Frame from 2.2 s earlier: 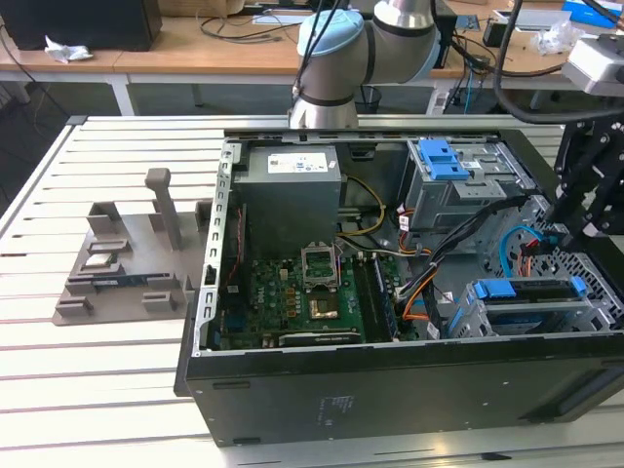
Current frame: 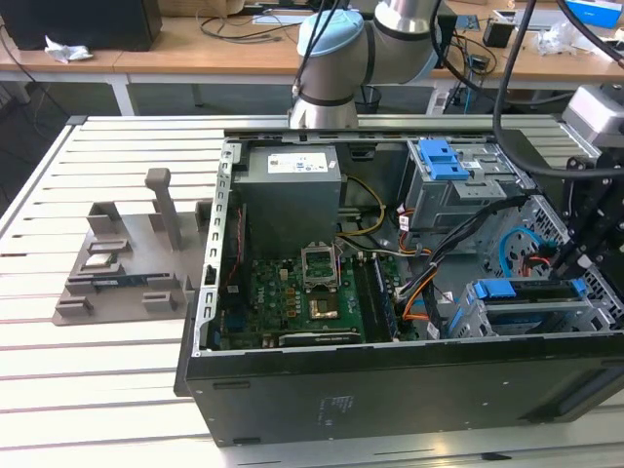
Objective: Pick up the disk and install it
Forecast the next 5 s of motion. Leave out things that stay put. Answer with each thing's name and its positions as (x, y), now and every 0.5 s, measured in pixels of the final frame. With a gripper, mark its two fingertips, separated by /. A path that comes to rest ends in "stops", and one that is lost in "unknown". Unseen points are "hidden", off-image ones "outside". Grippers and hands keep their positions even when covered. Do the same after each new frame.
black robot gripper: (550, 266)/(555, 276) (546, 269)/(551, 278) (543, 272)/(548, 281) (541, 273)/(546, 282) (540, 273)/(545, 283) (541, 272)/(546, 282) (541, 272)/(546, 282) (540, 272)/(545, 282) (539, 273)/(544, 283) (539, 271)/(544, 281) (545, 263)/(551, 273)

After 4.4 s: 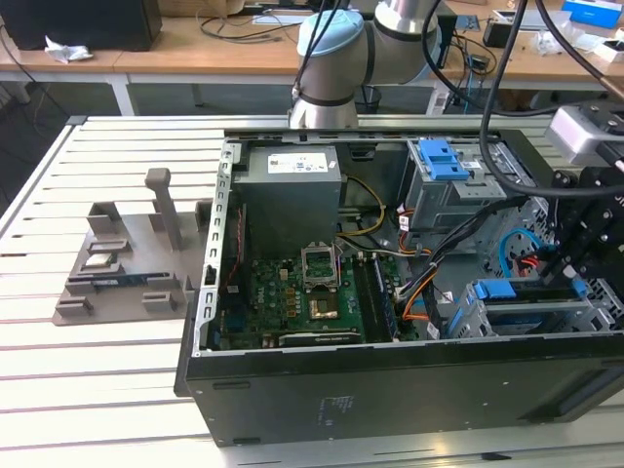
black robot gripper: (538, 273)/(543, 283) (544, 264)/(550, 274) (550, 256)/(556, 266) (555, 248)/(562, 259) (558, 243)/(565, 255) (559, 239)/(567, 252) (557, 233)/(571, 256) (545, 237)/(557, 259) (533, 243)/(543, 261) (534, 247)/(542, 260) (535, 250)/(541, 259)

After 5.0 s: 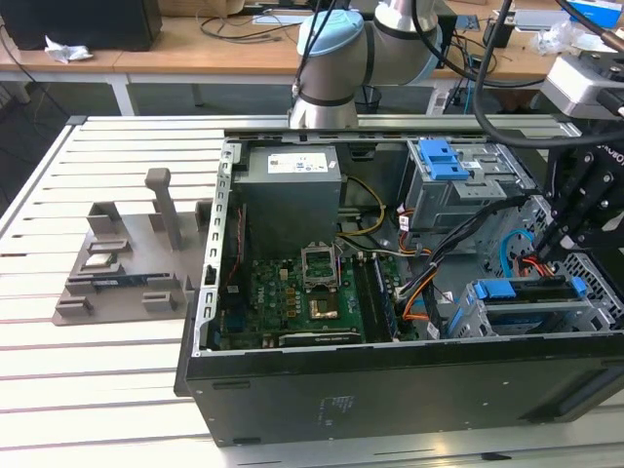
black robot gripper: (535, 250)/(541, 259) (533, 255)/(539, 265) (531, 261)/(537, 271) (529, 267)/(534, 276) (527, 272)/(532, 281) (526, 274)/(531, 283) (525, 276)/(530, 284) (524, 277)/(528, 286) (526, 273)/(532, 282) (529, 268)/(535, 279) (532, 264)/(539, 275)

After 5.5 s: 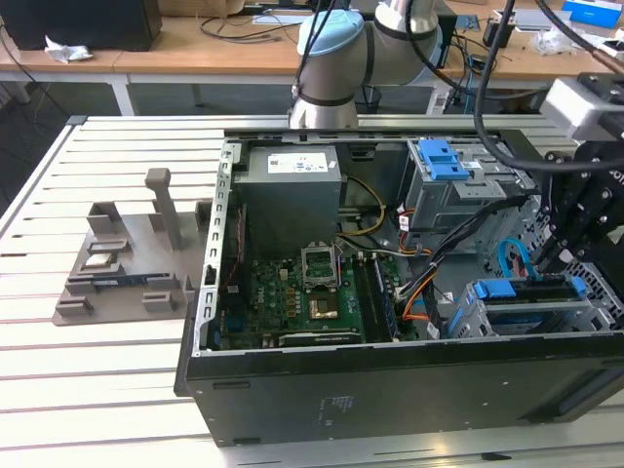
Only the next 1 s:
black robot gripper: (534, 259)/(542, 272) (541, 251)/(549, 263) (546, 244)/(554, 256)

